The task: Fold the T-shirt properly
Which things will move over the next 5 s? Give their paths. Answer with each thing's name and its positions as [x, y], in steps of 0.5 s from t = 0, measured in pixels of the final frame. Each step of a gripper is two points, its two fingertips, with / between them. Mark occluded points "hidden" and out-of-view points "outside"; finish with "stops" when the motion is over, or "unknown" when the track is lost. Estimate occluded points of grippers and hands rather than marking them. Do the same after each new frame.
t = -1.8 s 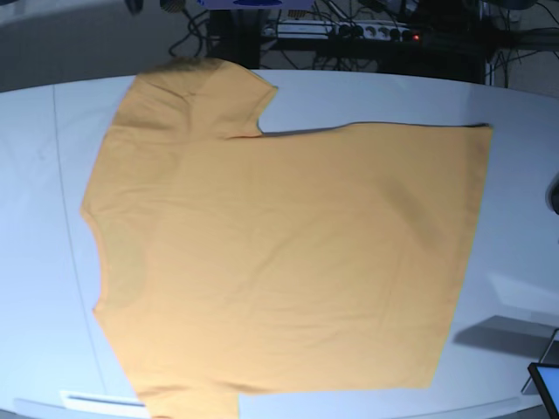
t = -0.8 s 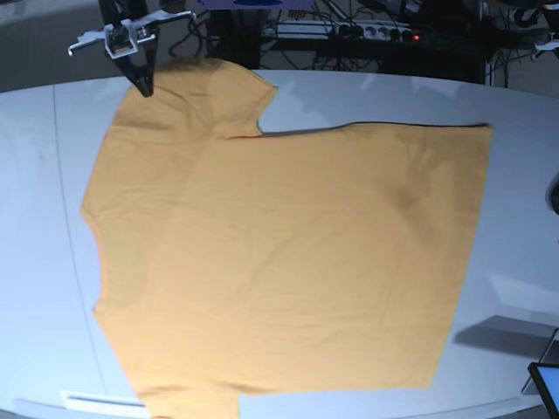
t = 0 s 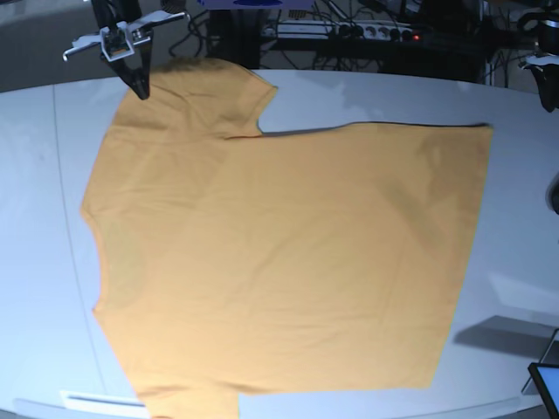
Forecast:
robot's left gripper: [555, 106]/[548, 109] outside outside/[556, 86] outside outside outside outside/[556, 87] [541, 120]/[530, 117] [517, 111]/[507, 110] [551, 62]/[544, 65] outside

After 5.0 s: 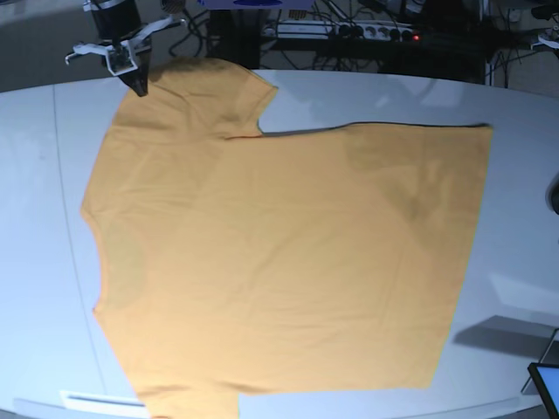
robot's left gripper: outside outside/[553, 93] outside outside [557, 123]/[547, 125] [515, 139]/[505, 139] [530, 116]/[521, 117] [517, 109]/[508, 109] [534, 116]/[527, 117] stops
robot's right gripper: [142, 95]/[141, 95] [142, 91]/[141, 91] [141, 91]/[140, 92] [141, 91]/[140, 92] [141, 92]/[140, 92] [141, 92]/[140, 92] [141, 94]/[140, 94] [141, 94]/[140, 94] [141, 99]/[140, 99] [100, 127]/[99, 127] [75, 134]/[75, 134]

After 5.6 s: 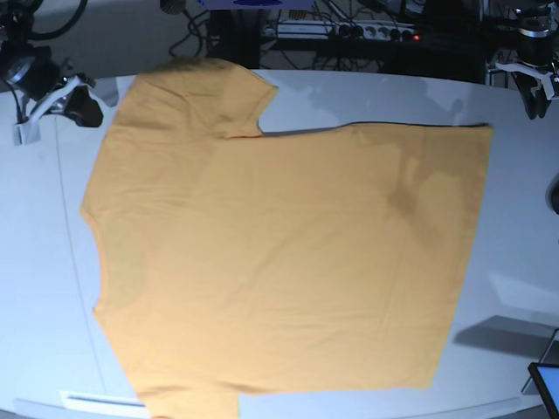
robot's left gripper: [537, 113]/[530, 115] [537, 113]/[530, 115] [537, 114]/[530, 115] [535, 110]/[529, 111] [536, 110]/[529, 111] [536, 110]/[529, 111] [536, 110]/[529, 111] [536, 110]/[529, 111] [536, 110]/[529, 111] [536, 110]/[529, 111] [539, 100]/[522, 105]
robot's right gripper: [97, 124]/[96, 124] [106, 113]/[96, 111] [118, 111]/[98, 112] [146, 111]/[126, 113] [110, 123]/[92, 122] [137, 129]/[121, 129] [137, 126]/[125, 126] [138, 117]/[125, 116] [144, 108]/[128, 107] [144, 96]/[138, 96] [156, 88]/[156, 88]

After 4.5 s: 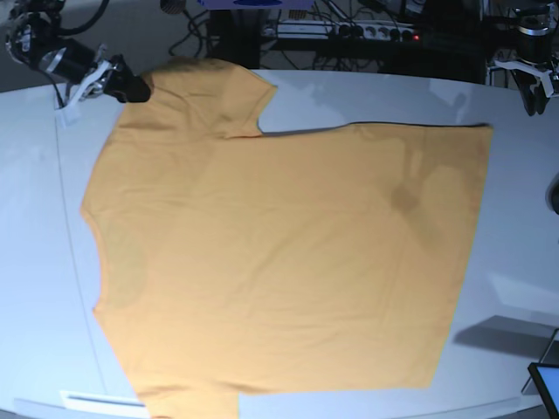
orange T-shirt: [272, 244] [273, 244] [273, 244] [273, 244] [273, 244] [273, 244] [273, 244] [273, 244] [290, 228] [293, 227] [298, 235]
robot's left gripper: [536, 110]/[529, 111] [539, 100]/[522, 105] [532, 115]/[515, 120] [512, 116]/[495, 120] [508, 122]/[492, 125] [491, 134]/[475, 137] [480, 142]/[470, 144] [468, 145]/[467, 145] [492, 116]/[491, 116] [499, 127]/[498, 128] [530, 125]/[529, 125]
robot's right gripper: [144, 96]/[138, 96] [156, 88]/[156, 88] [155, 88]/[155, 88] [155, 88]/[155, 88] [155, 89]/[155, 89] [155, 89]/[155, 89] [155, 89]/[155, 89] [155, 89]/[155, 89] [147, 94]/[147, 94] [151, 101]/[151, 101] [141, 126]/[141, 126]

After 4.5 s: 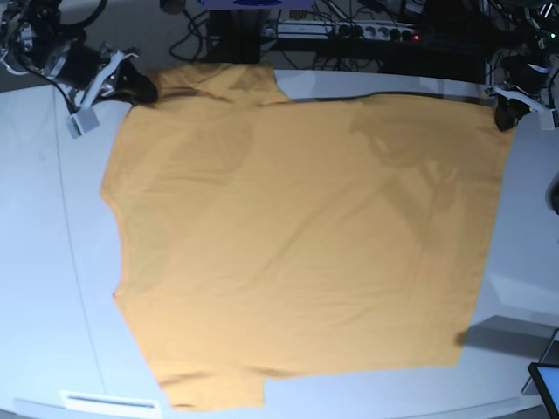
orange T-shirt: [293, 227] [298, 235] [304, 244] [309, 255] [310, 260] [310, 266] [309, 278] [307, 281] stops
robot's left gripper: [499, 127]/[498, 128] [530, 125]/[529, 125] [534, 137]/[533, 137] [544, 164]/[543, 164] [544, 165]/[543, 165] [551, 179]/[550, 180] [552, 192]/[551, 192] [551, 212]/[550, 213] [518, 247]/[517, 247] [514, 230]/[499, 236] [521, 261]/[493, 271]
robot's right gripper: [151, 101]/[151, 101] [141, 126]/[141, 126] [137, 161]/[136, 161] [134, 193]/[133, 194] [163, 202]/[163, 203] [160, 224]/[160, 224] [165, 253]/[164, 253] [165, 257]/[164, 257] [162, 261]/[161, 261] [171, 259]/[161, 263] [171, 249]/[161, 254]

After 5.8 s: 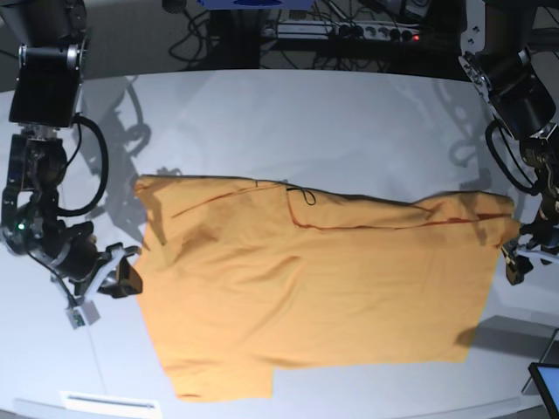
orange T-shirt: [306, 282] [306, 282] [306, 282] [306, 282] [306, 282] [306, 282] [307, 282] [310, 285] [310, 279] [307, 269] [303, 258]
robot's left gripper: [538, 265]/[510, 281] [540, 253]/[512, 271] [520, 314]/[482, 328] [505, 286]/[464, 292] [525, 284]/[525, 284] [508, 271]/[508, 272] [485, 258]/[484, 258] [469, 236]/[469, 236] [462, 215]/[462, 215] [457, 196]/[457, 196] [465, 172]/[465, 172]
robot's right gripper: [138, 292]/[127, 294] [159, 320]/[144, 323] [183, 341]/[149, 333] [164, 317]/[132, 313] [170, 282]/[169, 282] [193, 262]/[193, 263] [205, 236]/[205, 236] [213, 231]/[212, 231] [210, 220]/[210, 220] [205, 191]/[205, 191] [187, 166]/[187, 166]

